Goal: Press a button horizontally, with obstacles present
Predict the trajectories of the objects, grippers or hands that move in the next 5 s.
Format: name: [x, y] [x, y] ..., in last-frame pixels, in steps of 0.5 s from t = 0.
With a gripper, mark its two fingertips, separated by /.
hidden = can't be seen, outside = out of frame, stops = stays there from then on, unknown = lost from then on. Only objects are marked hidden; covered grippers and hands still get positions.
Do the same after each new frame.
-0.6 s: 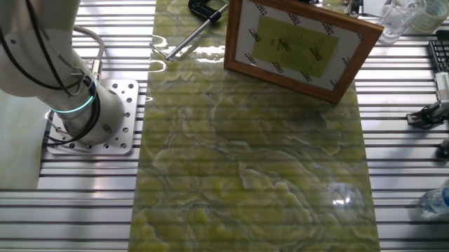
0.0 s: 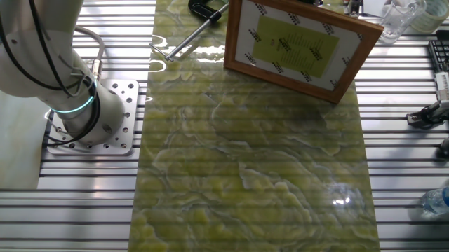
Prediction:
gripper: [296, 16]/[296, 16] [293, 12]/[293, 12] [292, 11]/[292, 11] [289, 10]/[289, 10] [288, 8]/[288, 8] [287, 8]/[287, 8] stops

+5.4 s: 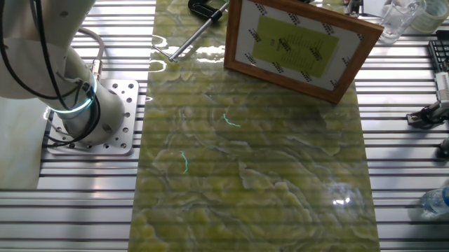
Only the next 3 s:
gripper: [286, 5]/[286, 5] [288, 8]/[288, 8] [293, 12]/[293, 12] [298, 11]/[298, 11] [299, 9]/[299, 9] [302, 4]/[302, 4] [302, 4]/[302, 4]

